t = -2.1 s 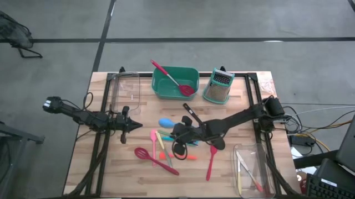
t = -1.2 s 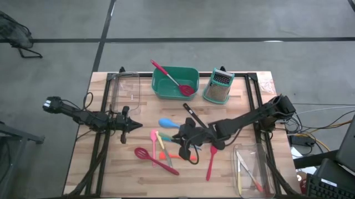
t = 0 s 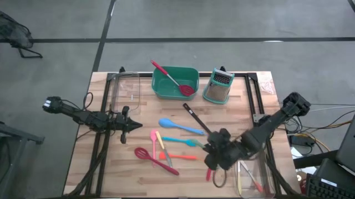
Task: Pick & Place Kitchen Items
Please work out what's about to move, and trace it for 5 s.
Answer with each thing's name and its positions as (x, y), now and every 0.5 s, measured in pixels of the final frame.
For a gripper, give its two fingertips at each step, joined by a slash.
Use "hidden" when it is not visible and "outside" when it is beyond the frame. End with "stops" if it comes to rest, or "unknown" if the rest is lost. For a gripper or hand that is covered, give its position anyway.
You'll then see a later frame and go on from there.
green-handled knife: (211, 151) (227, 166) (243, 170) (248, 171) (248, 171) (247, 171) (246, 172) stops
robot's right gripper: (204, 149)/(205, 147) (221, 164)/(222, 162) (238, 168)/(239, 166) (242, 167)/(243, 165) (241, 168)/(242, 166) (240, 166)/(241, 164) (240, 167)/(242, 164) (234, 163)/(238, 158) (216, 153)/(219, 148) (192, 145)/(195, 142) (169, 141)/(173, 136)

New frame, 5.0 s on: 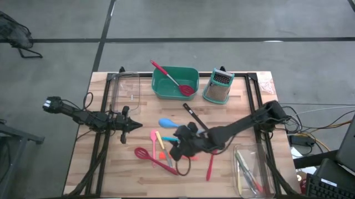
yellow-handled knife: (164, 149) (164, 149) (164, 149) (164, 149) (165, 147) (167, 144) (170, 145) (176, 146) (183, 146) (196, 151) (213, 160)
robot's right gripper: (169, 141)/(173, 136) (156, 142)/(162, 134) (156, 144)/(161, 138) (159, 146)/(163, 140) (161, 144)/(163, 141) (162, 143)/(163, 142) (165, 142)/(166, 141) (169, 143)/(170, 142) (179, 142)/(179, 140) (192, 145)/(193, 144) (209, 157)/(210, 156)

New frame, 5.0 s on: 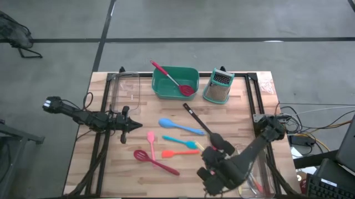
yellow-handled knife: (212, 159) (232, 170) (248, 169) (247, 171) (247, 173) (246, 175) hidden (246, 176) stops
robot's right gripper: (208, 156)/(209, 155) (229, 169)/(230, 168) (246, 165)/(248, 164) (246, 162)/(248, 161) (244, 163)/(248, 160) (238, 164)/(245, 160) (219, 150)/(224, 145) (203, 137)/(206, 134) (198, 124)/(200, 122) (193, 123)/(194, 121) (192, 124)/(194, 123)

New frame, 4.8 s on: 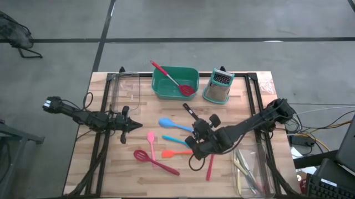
robot's right gripper: (193, 124)/(194, 123) (192, 125)/(195, 122) (192, 125)/(195, 122) (192, 126)/(194, 124) (193, 126)/(196, 122) (201, 127)/(205, 123) (209, 128)/(211, 125) (207, 132)/(211, 128) (203, 131)/(205, 129) (205, 134)/(208, 131) (207, 135)/(210, 131)

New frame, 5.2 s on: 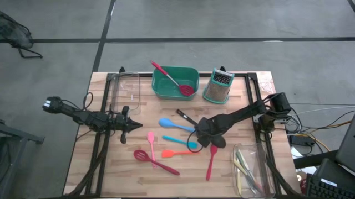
black serving spoon: (204, 130) (202, 129) (199, 128) (189, 119) (174, 88) (172, 67) (173, 78) (174, 81) stops
robot's right gripper: (207, 134)/(209, 132) (204, 133)/(206, 132) (204, 132)/(205, 130) (194, 128)/(195, 126) (179, 93)/(180, 91) (176, 73)/(177, 71) (178, 83)/(179, 82) (177, 85)/(181, 80) (169, 100)/(173, 92) (159, 136)/(161, 127) (160, 165)/(160, 155)

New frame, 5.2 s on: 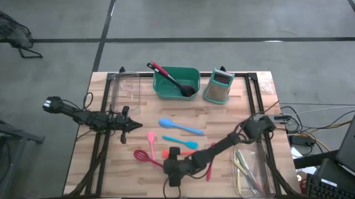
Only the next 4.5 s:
dark red slotted spoon: (154, 162) (154, 162) (153, 161) (160, 142) (160, 111) (164, 78) (168, 72) (171, 78) (172, 82) (173, 83)
robot's right gripper: (163, 171)/(163, 161) (165, 171)/(165, 165) (166, 164)/(166, 162) (174, 146)/(175, 143) (176, 118)/(177, 115) (176, 87)/(178, 84) (180, 79)/(181, 76) (180, 84)/(182, 81) (180, 89)/(182, 85) (176, 90)/(179, 84)

